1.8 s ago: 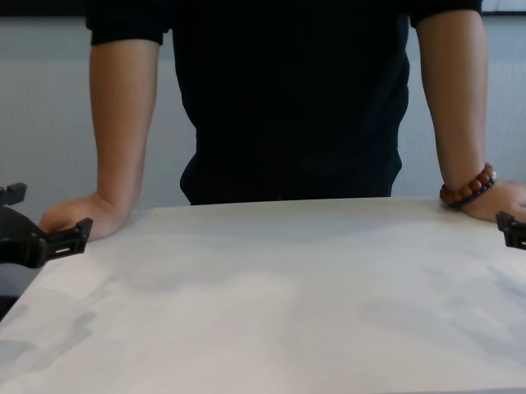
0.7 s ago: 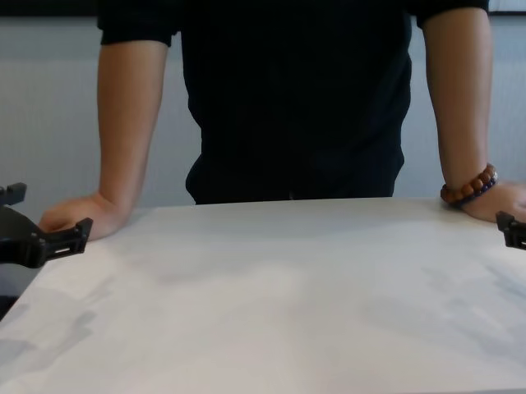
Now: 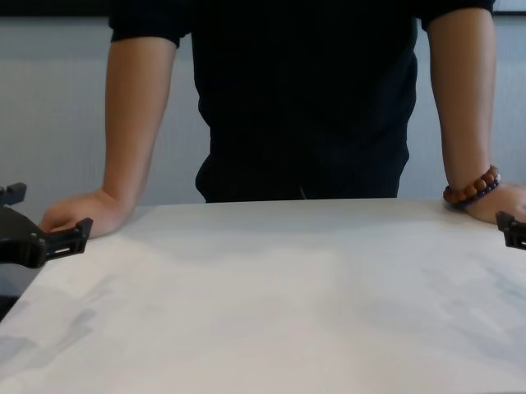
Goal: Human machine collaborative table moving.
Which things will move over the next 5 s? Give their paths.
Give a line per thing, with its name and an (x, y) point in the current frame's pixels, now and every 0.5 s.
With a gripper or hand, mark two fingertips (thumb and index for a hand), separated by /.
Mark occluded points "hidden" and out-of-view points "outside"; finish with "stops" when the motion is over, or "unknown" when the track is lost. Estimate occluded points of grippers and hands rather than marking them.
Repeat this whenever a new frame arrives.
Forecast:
left gripper: (89, 222)/(23, 187) (89, 222)/(23, 187) (89, 222)/(23, 187) (89, 222)/(23, 187) (90, 222)/(25, 187) (68, 222)/(11, 177) (45, 233)/(0, 176) (26, 287)/(0, 215) (6, 341)/(0, 254) outside (33, 392)/(7, 341)
right gripper: (499, 214)/(524, 182) (499, 214)/(524, 182) (499, 214)/(524, 182) (499, 214)/(524, 182) (499, 214)/(524, 182) (494, 216)/(524, 171) (489, 227)/(524, 168) (482, 276)/(524, 198) (474, 326)/(524, 227) (481, 379)/(524, 277) (493, 392)/(524, 315)

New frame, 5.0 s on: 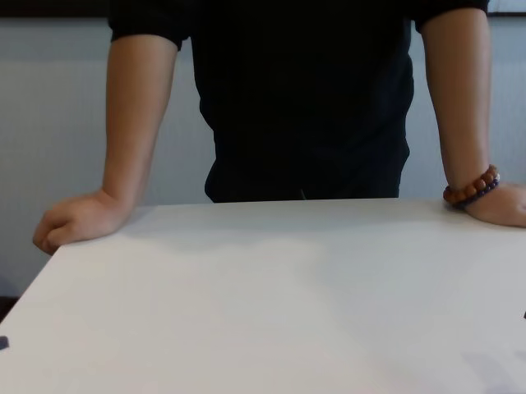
left gripper: (33, 392)/(7, 341) (53, 392)/(33, 347) (68, 392)/(52, 357) (82, 392)/(71, 367) (90, 392)/(80, 375) (103, 392)/(95, 392) (105, 392)/(99, 386) (108, 392)/(102, 378) (108, 392)/(102, 365) (102, 392)/(95, 350) (97, 392)/(89, 343)
right gripper: (493, 392)/(524, 315) outside outside (511, 392)/(524, 342) (511, 392)/(521, 341) (496, 392)/(502, 355) outside outside (517, 392)/(524, 339) stops

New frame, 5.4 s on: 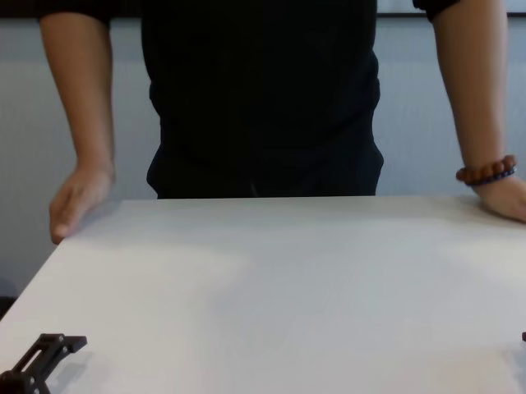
right gripper: (516, 392)/(523, 337) (516, 392)/(523, 334) (516, 392)/(523, 331) (516, 392)/(524, 330) (515, 392)/(523, 329) (512, 392)/(519, 328) (510, 392)/(516, 328) (511, 392)/(518, 327) (512, 392)/(519, 325) (510, 392)/(515, 321) (510, 392)/(516, 321)
hand on the left: (60, 232)/(56, 242) (63, 234)/(57, 241) (66, 235)/(57, 240) (68, 236)/(57, 240) stops

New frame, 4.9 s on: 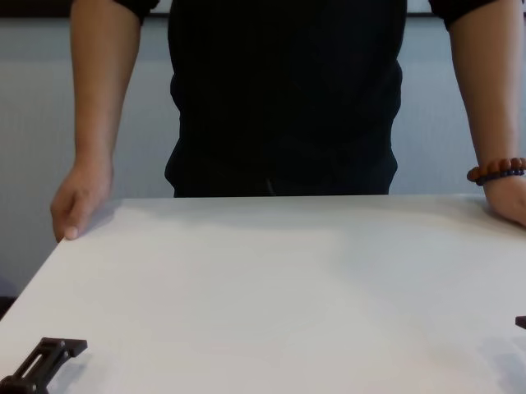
left gripper: (95, 392)/(86, 345) (95, 392)/(86, 345) (95, 392)/(86, 345) (95, 392)/(86, 345) (95, 392)/(86, 345) (95, 392)/(86, 345) (95, 392)/(87, 347) (95, 392)/(88, 353) (94, 389)/(89, 358) (94, 384)/(89, 358) (94, 381)/(89, 359)
right gripper: (510, 392)/(516, 321) (510, 392)/(517, 322) (510, 392)/(516, 326) (510, 389)/(515, 339) (511, 376)/(515, 347) (511, 370)/(514, 348) stops

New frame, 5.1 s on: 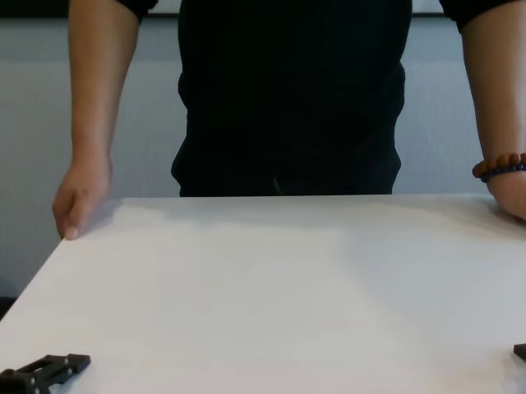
white table: (284, 297) (284, 297) (284, 297) (284, 297) (284, 294) (284, 288) (288, 265) (294, 242) (301, 235) (308, 231) (314, 230)
left gripper: (94, 381)/(89, 360) (94, 381)/(89, 360) (94, 381)/(89, 360) (95, 380)/(90, 360) (99, 376)/(94, 355) (104, 365)/(100, 345) (115, 329)/(111, 309) (131, 302)/(127, 281) (146, 292)/(143, 272) (160, 288)/(158, 268) (175, 290)/(174, 270)
right gripper: (511, 369)/(514, 349) (511, 369)/(514, 349) (511, 369)/(514, 349) (511, 368)/(514, 348) (510, 363)/(514, 342) (511, 352)/(514, 331) (517, 318)/(520, 298) (516, 292)/(519, 271) (518, 288)/(521, 268) (519, 282)/(522, 261) (519, 280)/(523, 260)
hand on the left: (71, 236)/(62, 238) (71, 236)/(62, 239) (71, 236)/(62, 239) (70, 236)/(62, 238) (70, 232)/(62, 236) (72, 226)/(63, 230) (79, 203)/(69, 209) (92, 181)/(75, 188) (104, 174)/(86, 181) (114, 174)/(95, 181) (122, 175)/(104, 181)
hand on the right: (524, 229)/(524, 234) (524, 229)/(524, 234) (524, 230)/(524, 235) (524, 228)/(524, 233) (524, 226)/(524, 231) (524, 220)/(524, 225) (524, 200)/(524, 207) (524, 181)/(524, 188) (524, 179)/(524, 186) (524, 176)/(524, 183) (524, 173)/(524, 180)

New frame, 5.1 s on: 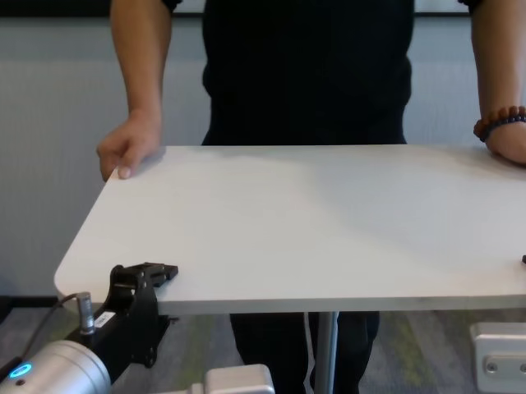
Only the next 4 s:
white table: (315, 230) (321, 223) (322, 224) (323, 231) (324, 238) stops
left gripper: (178, 291)/(177, 270) (188, 283)/(187, 263) (191, 284)/(190, 263) (193, 291)/(192, 271) (196, 301)/(194, 281) (201, 306)/(199, 286) (203, 307)/(201, 287) (201, 306)/(199, 286) (202, 313)/(200, 285)
right gripper: (519, 280)/(523, 259) (518, 277)/(521, 257) (512, 282)/(516, 261) (510, 290)/(513, 270) (507, 297)/(510, 277) stops
hand on the left: (124, 175)/(106, 181) (131, 167)/(113, 173) (136, 166)/(118, 171) (139, 170)/(121, 175) (140, 179)/(122, 184) (140, 184)/(123, 189) (142, 184)/(126, 189) stops
hand on the right: (524, 172)/(524, 180) (524, 176)/(524, 183) (524, 180)/(524, 188) (524, 188)/(524, 195) (524, 194)/(524, 201) stops

